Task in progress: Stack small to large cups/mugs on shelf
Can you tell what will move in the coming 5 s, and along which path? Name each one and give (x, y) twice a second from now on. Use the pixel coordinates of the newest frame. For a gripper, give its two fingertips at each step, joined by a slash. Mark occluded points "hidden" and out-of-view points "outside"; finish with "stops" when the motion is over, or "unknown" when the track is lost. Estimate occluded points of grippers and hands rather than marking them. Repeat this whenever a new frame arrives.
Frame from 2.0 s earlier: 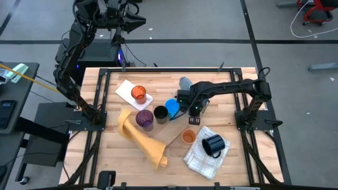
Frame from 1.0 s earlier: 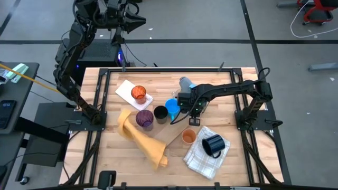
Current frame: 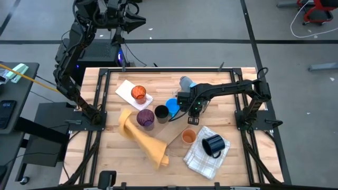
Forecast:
robot's left gripper: (146, 20)/(146, 22) (146, 20)/(146, 22) (146, 20)/(146, 22) (146, 21)/(146, 23) (151, 29)/(150, 31) (153, 32)/(152, 34) (155, 38)/(154, 40) (158, 45)/(157, 48) (159, 48)/(157, 51) stops
robot's right gripper: (192, 116)/(192, 114) (189, 114)/(189, 111) (189, 113)/(190, 109) (191, 123)/(190, 118) (196, 129)/(195, 125) (196, 131)/(195, 126) (205, 142)/(204, 136) (205, 158)/(208, 154) (210, 156)/(214, 154) (215, 159)/(220, 157) (213, 163)/(217, 160)

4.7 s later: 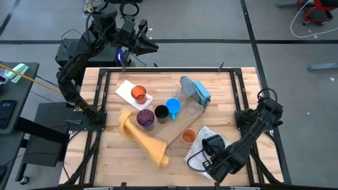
dark blue mug: (213, 145) (213, 145) (213, 145) (215, 144) (217, 143) (217, 140) (213, 127) (205, 123) (191, 123) (176, 124) (177, 125)
robot's right gripper: (216, 162)/(220, 160) (212, 162)/(216, 160) (212, 161)/(216, 158) (210, 160)/(213, 158) (211, 160)/(212, 159) (212, 154)/(212, 154) (203, 138)/(203, 138) (195, 132)/(195, 132) (176, 128)/(176, 128) (167, 135)/(167, 135) (164, 135)/(164, 135)

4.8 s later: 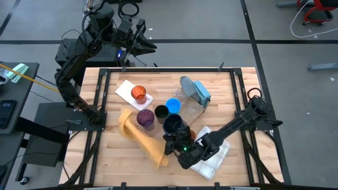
dark blue mug: (174, 126) (183, 124) (187, 121) (184, 118) (182, 115) (191, 112) (184, 110) (193, 117) (190, 117) (189, 117) (188, 119)
robot's right gripper: (164, 136)/(164, 136) (170, 130)/(170, 130) (182, 130)/(182, 130) (176, 127)/(176, 127) (172, 124)/(172, 124) (178, 115)/(178, 115) (171, 114)/(172, 114) (179, 118)/(179, 118) (176, 119)/(176, 120) (175, 120)/(175, 120) (173, 121)/(173, 121)

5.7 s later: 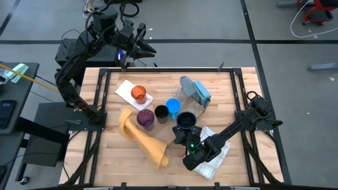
dark blue mug: (186, 122) (187, 125) (185, 120) (182, 115) (181, 115) (181, 116) (181, 117) (182, 117) (183, 118) stops
robot's right gripper: (174, 128)/(174, 128) (175, 132)/(175, 132) (175, 126)/(175, 126) (169, 120)/(169, 120) (167, 119)/(167, 119) (168, 120)/(168, 120) (169, 123)/(170, 123) (170, 124)/(170, 124) (171, 122)/(172, 122) (170, 125)/(170, 125) (169, 126)/(170, 126)

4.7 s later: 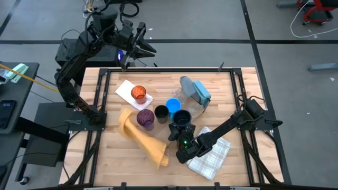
robot's left gripper: (156, 52)/(155, 56) (156, 52)/(155, 56) (156, 52)/(155, 56) (156, 52)/(155, 56) (156, 52)/(155, 56) (156, 52)/(155, 56) (156, 54)/(155, 58) (152, 57)/(151, 60) (142, 57)/(143, 60) (143, 67)/(144, 70) (140, 71)/(142, 73)
robot's right gripper: (170, 125)/(170, 125) (169, 126)/(170, 126) (168, 127)/(170, 127) (168, 129)/(170, 129) (169, 126)/(171, 126) (177, 142)/(179, 141) (186, 144)/(188, 141) (187, 142)/(189, 139) stops

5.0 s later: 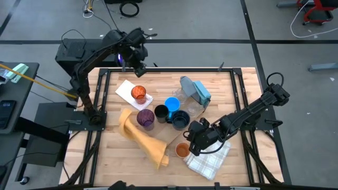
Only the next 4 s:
translucent red-orange glass: (139, 94) (139, 94) (139, 94) (139, 94) (139, 95) (140, 92) (149, 85) (157, 95) (163, 117)
robot's left gripper: (140, 71)/(142, 73) (136, 83)/(138, 86) (138, 81)/(140, 84) (138, 84)/(139, 86) (135, 88)/(136, 90) (138, 87)/(138, 87) (144, 76)/(144, 76) (152, 84)/(152, 85) (161, 111)/(162, 111)
robot's right gripper: (187, 140)/(188, 137) (187, 138)/(189, 134) (189, 134)/(190, 131) (188, 131)/(190, 128) (188, 131)/(190, 128) (188, 131)/(190, 128) (191, 130)/(193, 126) (203, 114)/(205, 111) (210, 99)/(212, 97)

